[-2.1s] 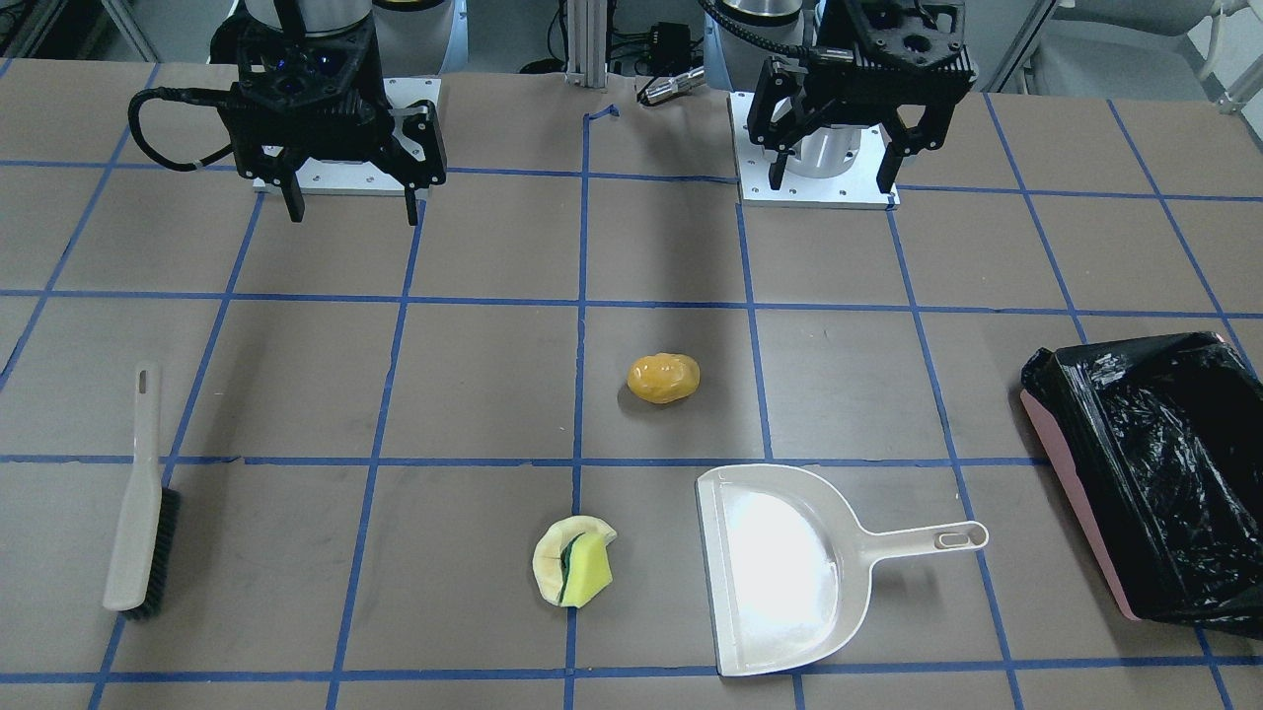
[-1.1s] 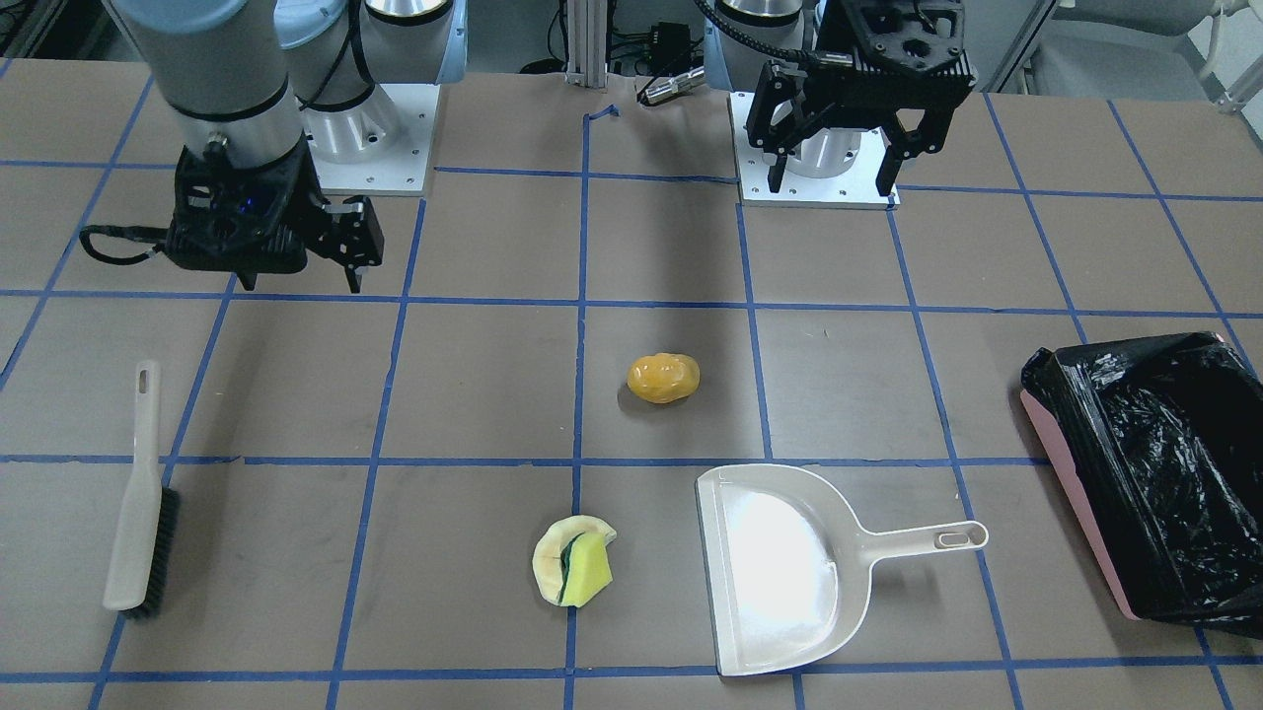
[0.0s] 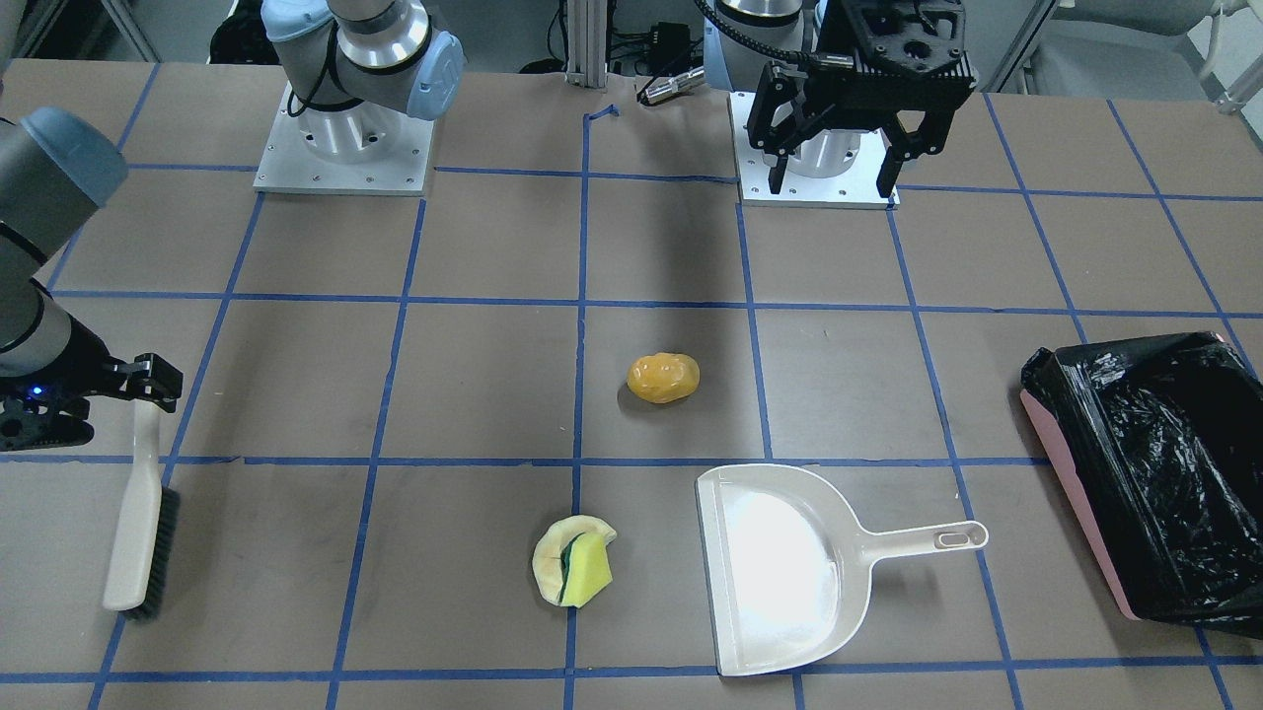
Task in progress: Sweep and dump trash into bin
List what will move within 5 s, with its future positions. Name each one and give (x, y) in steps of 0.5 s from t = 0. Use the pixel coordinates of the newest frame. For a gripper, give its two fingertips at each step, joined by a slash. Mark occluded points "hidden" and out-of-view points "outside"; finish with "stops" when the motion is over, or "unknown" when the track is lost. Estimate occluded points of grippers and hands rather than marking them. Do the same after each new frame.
white hand brush: (140, 505) (140, 505) (139, 505) (136, 507) (133, 509) (258, 530) (403, 552) (500, 547) (596, 543) (687, 540) (741, 541)
white dustpan: (797, 564) (797, 564) (797, 564) (797, 564) (797, 564) (797, 564) (797, 564) (797, 564) (797, 564) (811, 563) (839, 562)
yellow-green sponge piece: (586, 570) (586, 570) (586, 570) (586, 570) (586, 570) (586, 570) (593, 567) (635, 549) (677, 530) (730, 507) (781, 483)
pale curved melon slice: (562, 552) (562, 552) (562, 552) (562, 552) (562, 552) (562, 552) (569, 551) (614, 544) (658, 537) (714, 524) (769, 506)
robot's left gripper: (876, 193)/(777, 189) (877, 194)/(778, 189) (877, 193)/(778, 189) (876, 193)/(777, 189) (875, 194)/(777, 189) (884, 220)/(791, 217) (916, 255)/(824, 247) (984, 383)/(896, 348) (988, 497)/(917, 438) (994, 552)/(937, 482) (990, 562)/(934, 491)
robot's right gripper: (172, 406)/(90, 412) (186, 398)/(119, 404) (166, 402)/(139, 405) (153, 403)/(129, 405) (156, 400)/(131, 401) (285, 398)/(261, 398) (434, 451)/(412, 449) (531, 455)/(510, 454) (616, 438)/(595, 438) (709, 432)/(689, 433) (749, 427)/(728, 428)

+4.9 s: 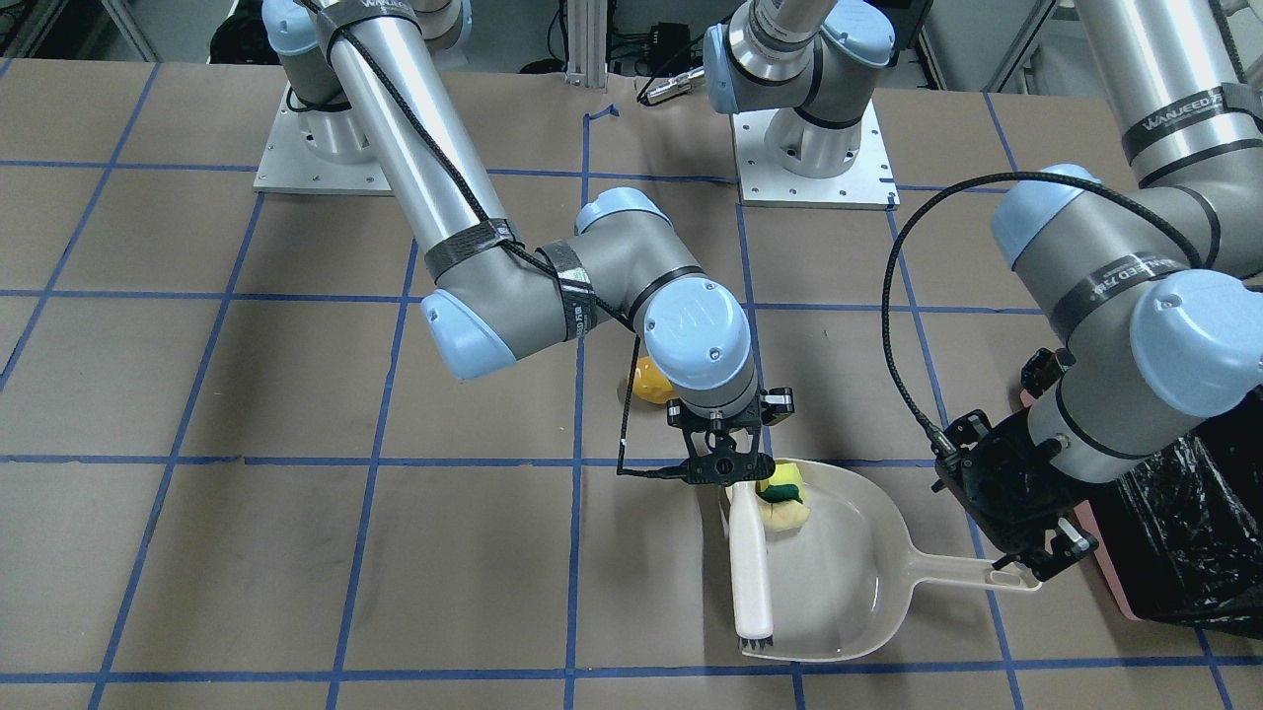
white hand brush: (748, 540) (721, 544) (617, 539) (503, 533) (510, 502) (581, 459) (635, 452) (658, 487) (637, 568) (654, 595) (663, 592)
yellow-green sponge piece: (782, 483) (780, 481) (780, 481) (780, 481) (780, 481) (780, 481) (764, 550) (748, 617) stops
pale curved melon slice: (772, 507) (763, 505) (761, 504) (760, 503) (760, 503) (760, 503) (724, 572) (689, 639) (690, 639) (695, 639) (704, 641)
robot's left gripper: (991, 561)/(935, 490) (989, 562)/(934, 491) (991, 573)/(943, 501) (974, 608)/(944, 532) (975, 611)/(955, 539) (965, 603)/(948, 541) (954, 584)/(946, 555) (955, 583)/(948, 555) (950, 582)/(942, 554) stops
robot's right gripper: (746, 426)/(725, 428) (730, 430)/(709, 431) (625, 436)/(603, 434) (509, 415)/(487, 412) (566, 388)/(545, 383) (644, 350)/(625, 344) (697, 334)/(678, 328) (686, 378)/(666, 373) (650, 458)/(629, 456) (656, 475)/(635, 474) (684, 464)/(664, 464)

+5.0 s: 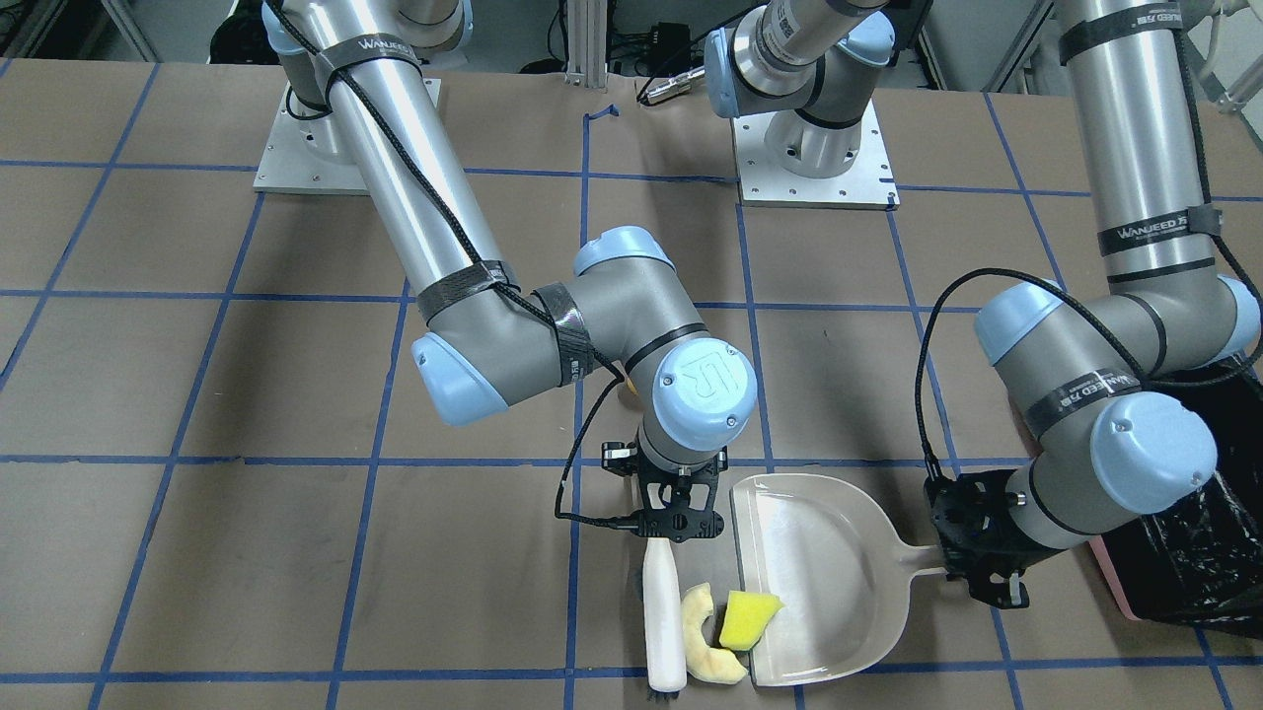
white hand brush: (663, 592) (673, 559) (684, 527) (649, 476) (569, 407) (541, 362) (580, 356) (658, 378) (723, 407) (700, 414) (606, 454)
white dustpan: (833, 576) (831, 559) (830, 543) (823, 501) (811, 433) (805, 397) (801, 391) stops
orange-yellow potato: (663, 379) (663, 379) (663, 379) (663, 379) (663, 379) (663, 379) (671, 380) (707, 388) (764, 398) (748, 389) (748, 394)
yellow-green sponge piece: (748, 619) (788, 591) (828, 563) (842, 514) (829, 446) (821, 408) (815, 402) (815, 400) (830, 392) stops
pale curved melon slice: (705, 641) (745, 608) (786, 575) (802, 525) (791, 457) (784, 420) (780, 414) (780, 415) (797, 415) stops
robot's left gripper: (944, 576)/(936, 548) (943, 574)/(936, 546) (944, 568)/(937, 540) (941, 505)/(935, 480) (911, 433)/(906, 410) (903, 397)/(898, 375) (900, 391)/(895, 370) (892, 392)/(887, 370) stops
robot's right gripper: (686, 463)/(666, 463) (757, 437)/(737, 439) (743, 414)/(722, 415) (641, 351)/(619, 350) (576, 305)/(555, 303) (559, 272)/(541, 268) (610, 257)/(593, 254) (682, 297)/(664, 294) (748, 317)/(729, 316) (714, 312)/(694, 312) (668, 321)/(648, 320)

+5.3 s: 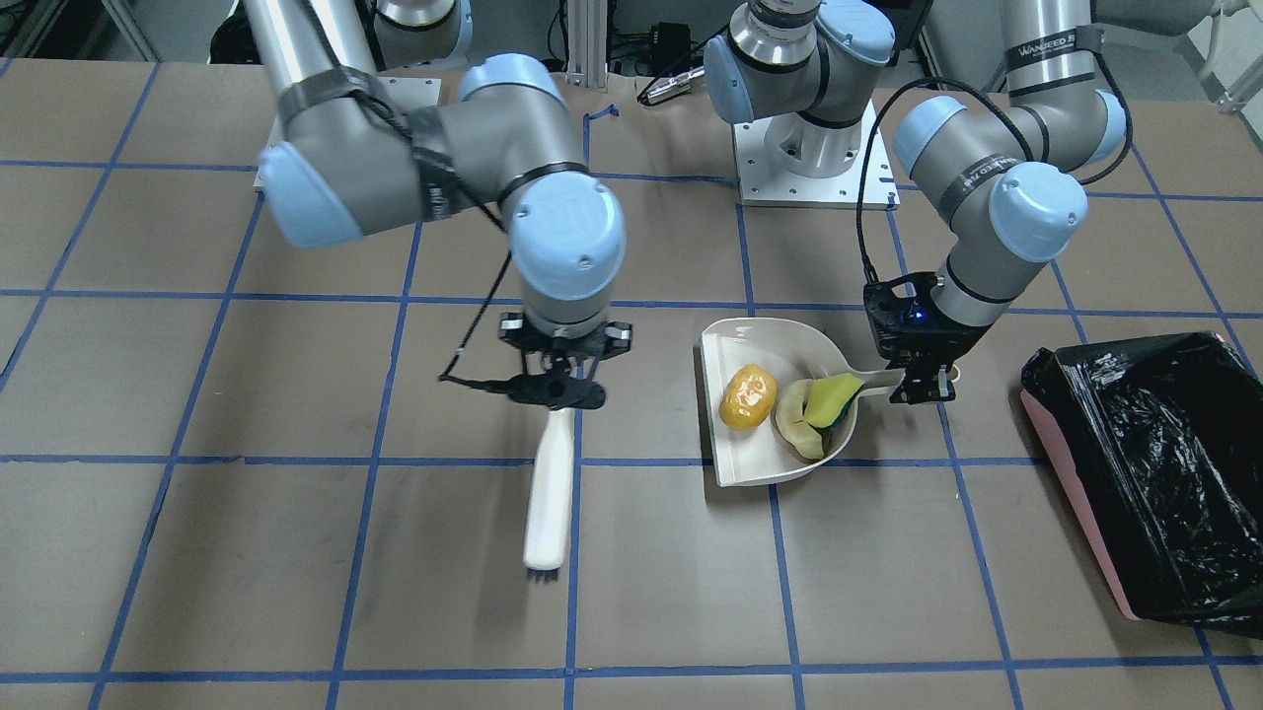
white hand brush: (551, 477) (405, 507) (259, 536) (114, 566) stops
white dustpan: (791, 398) (917, 386) (1043, 374) (1168, 362) (1219, 333) (1229, 339) (1231, 353) (1233, 367) (1235, 381) (1235, 395) (1233, 408)
orange-yellow potato: (748, 396) (890, 383) (1031, 369) (1173, 356) (1243, 343) (1249, 356) (1232, 408) (1211, 475) (1190, 542) (1182, 566) (1182, 566)
yellow-green sponge piece: (833, 398) (962, 371) (1092, 344) (1221, 317) hidden hidden hidden hidden (1212, 477) stops
pale curved melon slice: (797, 420) (934, 400) (1070, 379) (1207, 358) hidden hidden hidden hidden (1147, 495) stops
robot's left gripper: (889, 401)/(883, 380) (947, 396)/(936, 374) (1112, 351)/(1093, 329) (1233, 304)/(1208, 285) outside outside outside outside outside outside outside
robot's right gripper: (573, 359)/(552, 356) (334, 410)/(310, 407) (177, 433)/(153, 432) (148, 451)/(125, 451) (151, 455)/(128, 455) (158, 452)/(135, 452) (162, 453)/(137, 453) (174, 455)/(102, 455) (171, 453)/(88, 453) stops

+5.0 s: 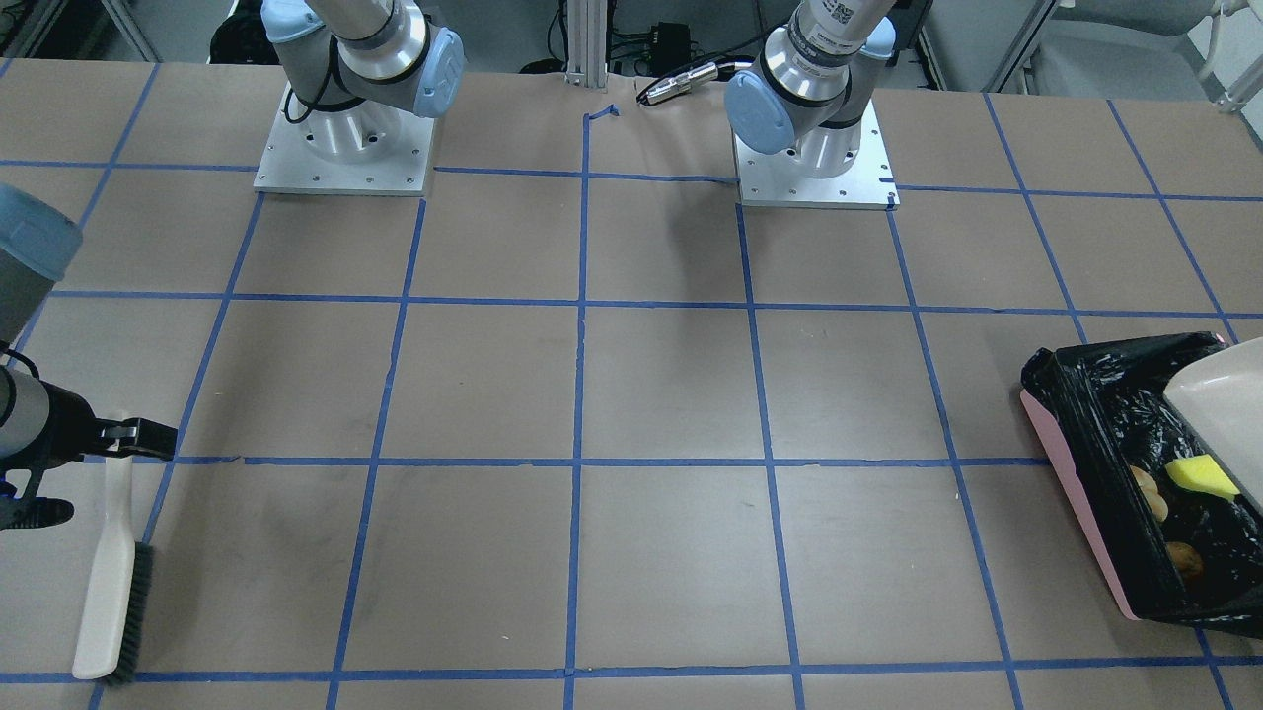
white dustpan: (1233, 408) (1129, 447) (1025, 486) (920, 524) (875, 531) (834, 535) (800, 538) stops
robot's left gripper: outside outside (1211, 474)/(1182, 446) (1014, 514)/(995, 484) (925, 549)/(913, 520) (906, 549)/(900, 521) (911, 549)/(906, 522) (913, 552)/(908, 519) (926, 564)/(910, 487) (897, 542)/(862, 464) (908, 498)/(849, 425)

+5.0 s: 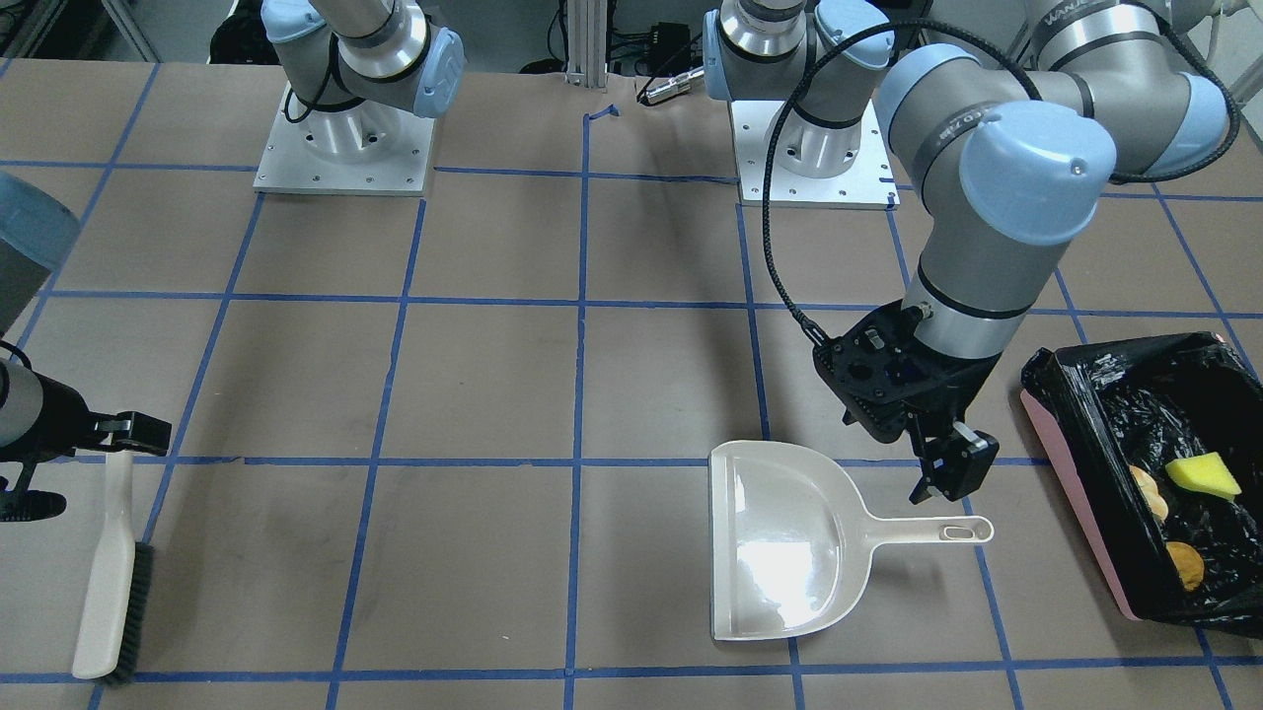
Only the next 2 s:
robot's left gripper: (909, 497)/(849, 424) (932, 440)/(840, 387) (932, 333)/(833, 292) (931, 237)/(829, 209) (923, 206)/(825, 193)
robot's right gripper: (162, 447)/(76, 447) (161, 447)/(76, 447) (158, 448)/(71, 448) (187, 415)/(90, 416) (250, 301)/(146, 295)

